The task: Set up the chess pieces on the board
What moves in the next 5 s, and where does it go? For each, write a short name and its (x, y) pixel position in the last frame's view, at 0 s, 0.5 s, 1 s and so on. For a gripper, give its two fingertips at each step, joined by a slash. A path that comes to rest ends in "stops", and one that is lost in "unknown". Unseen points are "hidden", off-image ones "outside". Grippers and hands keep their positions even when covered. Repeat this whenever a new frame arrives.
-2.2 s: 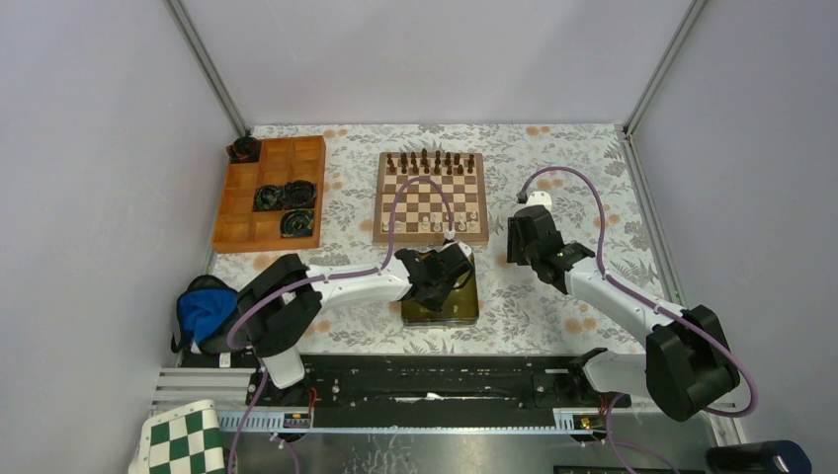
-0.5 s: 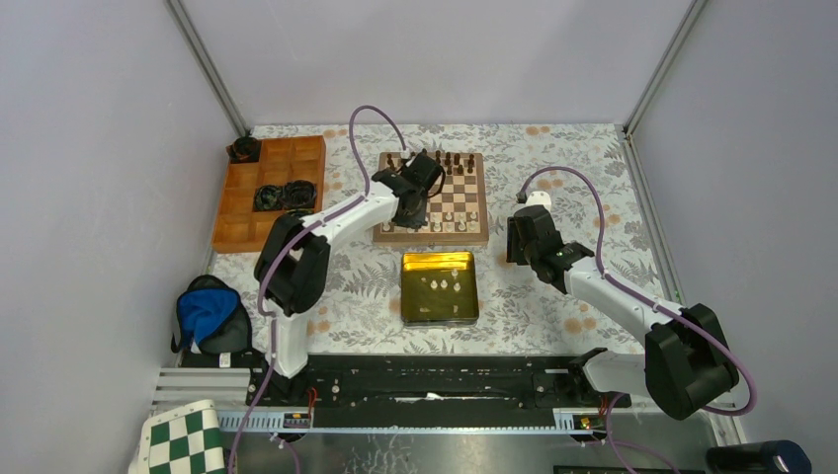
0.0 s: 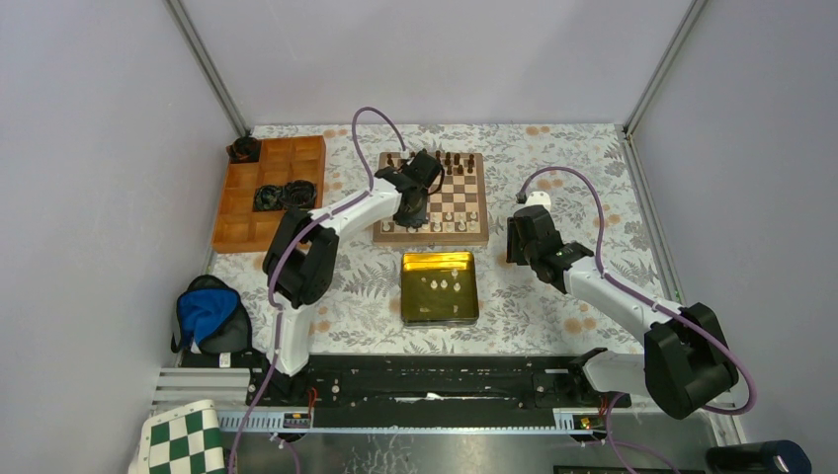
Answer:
robot's left gripper: (411, 224)/(413, 224) (408, 222)/(411, 222) (409, 221)/(412, 221) (411, 219)/(414, 219) (411, 220)/(414, 220) (410, 222)/(413, 222) (405, 223)/(416, 223) (405, 215)/(416, 215) (409, 230)/(422, 231) (423, 286)/(433, 293) (432, 289)/(441, 296)

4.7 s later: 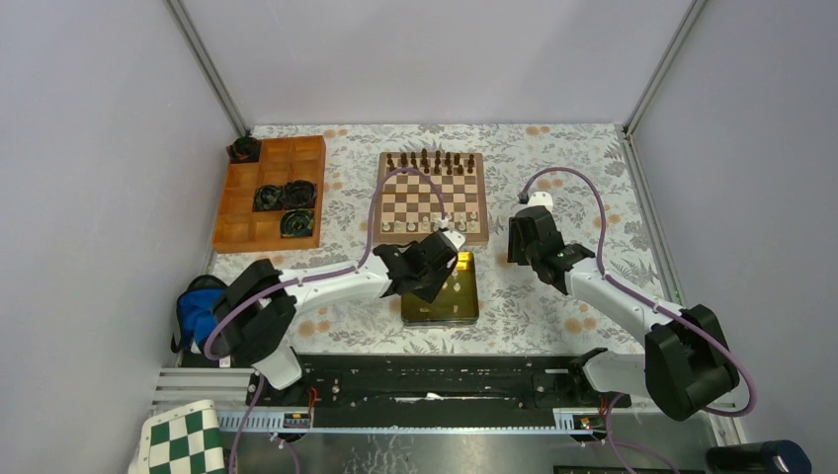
robot's left gripper: (428, 286)/(438, 293) (434, 288)/(443, 294) (434, 282)/(443, 288) (431, 276)/(440, 282) (428, 274)/(438, 279) (430, 274)/(438, 278) (434, 273)/(440, 276) (437, 275)/(437, 275) (438, 240)/(438, 240) (393, 193)/(393, 193) (383, 205)/(383, 205)

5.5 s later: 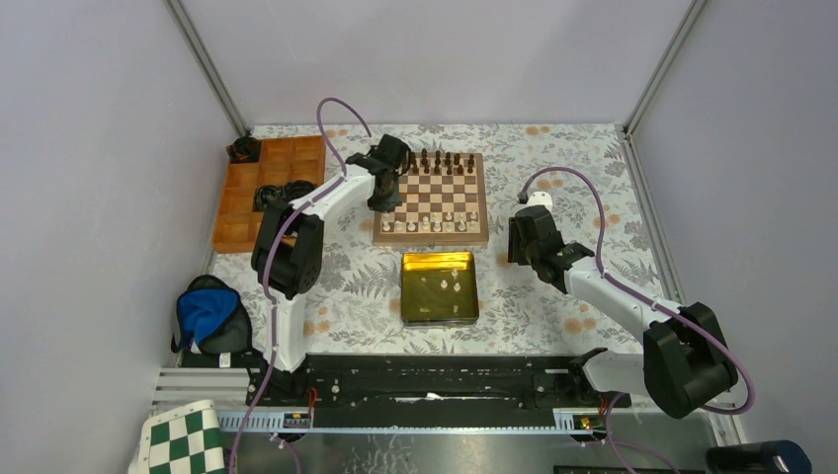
robot's left gripper: (386, 209)/(386, 209) (387, 209)/(387, 209) (387, 210)/(387, 210) (386, 212)/(388, 212) (383, 212)/(389, 212) (376, 205)/(393, 203) (368, 203)/(391, 200) (416, 258)/(438, 268) (435, 281)/(452, 294) (440, 283)/(455, 294) (441, 277)/(456, 288)
robot's right gripper: (512, 249)/(527, 249) (512, 249)/(527, 248) (512, 249)/(527, 249) (512, 249)/(527, 249) (512, 249)/(527, 249) (512, 250)/(527, 250) (513, 249)/(528, 249) (518, 246)/(533, 246) (526, 238)/(549, 241) (528, 235)/(551, 238) (521, 231)/(558, 237)

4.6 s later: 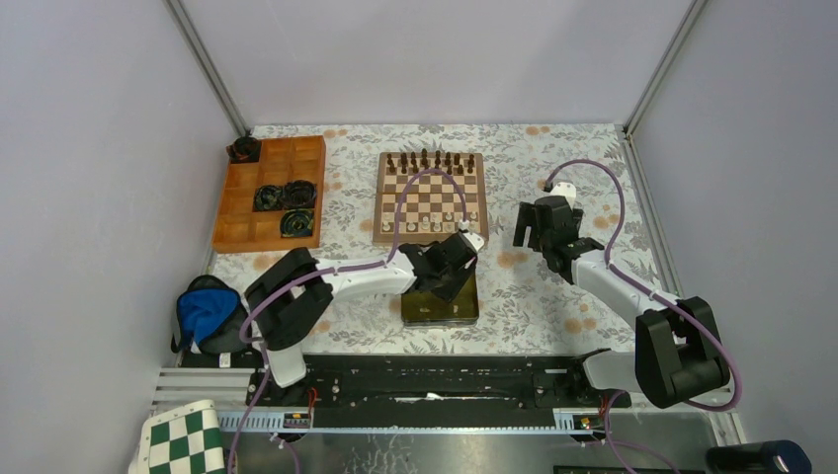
robot's left gripper: (441, 282)/(456, 293) (440, 275)/(455, 285) (441, 273)/(451, 279) (442, 276)/(450, 282) (445, 279)/(447, 280) (444, 271)/(446, 272) (417, 211)/(419, 211) (404, 207)/(407, 207) (399, 207)/(401, 207) stops

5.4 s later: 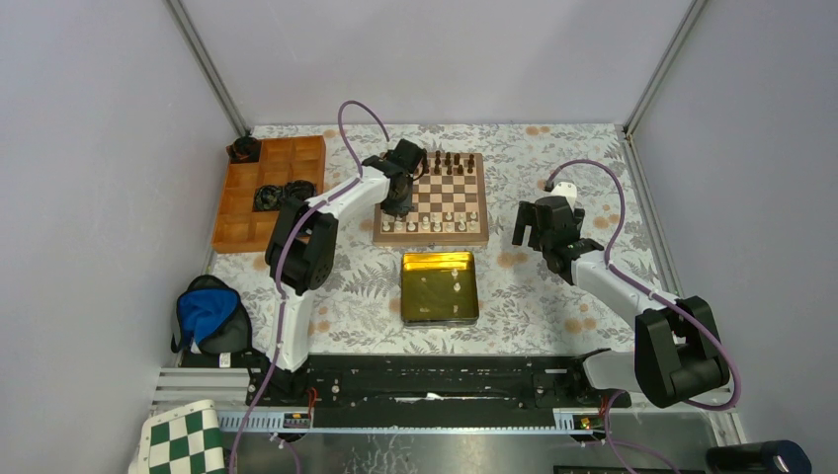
robot's left gripper: (397, 213)/(400, 213) (397, 213)/(399, 213) (396, 213)/(402, 213) (393, 211)/(404, 211) (382, 192)/(407, 191) (417, 220)/(444, 226) (436, 258)/(459, 269) (444, 267)/(463, 277) (449, 270)/(462, 277) (453, 268)/(464, 274) (455, 268)/(461, 270)
robot's right gripper: (522, 231)/(558, 237) (522, 231)/(558, 237) (522, 232)/(558, 237) (522, 232)/(558, 237) (522, 232)/(558, 237) (537, 226)/(574, 236) (551, 227)/(585, 243) (556, 226)/(590, 244) stops

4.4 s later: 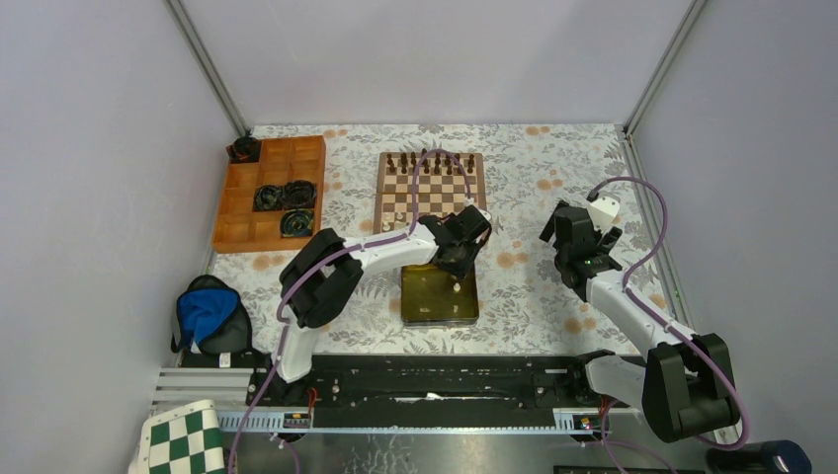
white chess pawn: hidden (454, 272) (454, 272) hidden hidden hidden hidden (411, 215) stops
robot's left gripper: (453, 268)/(465, 274) (454, 268)/(461, 271) (457, 268)/(459, 269) (453, 259)/(455, 260) (437, 220)/(440, 220) (418, 203)/(420, 203) (412, 211)/(414, 211) stops

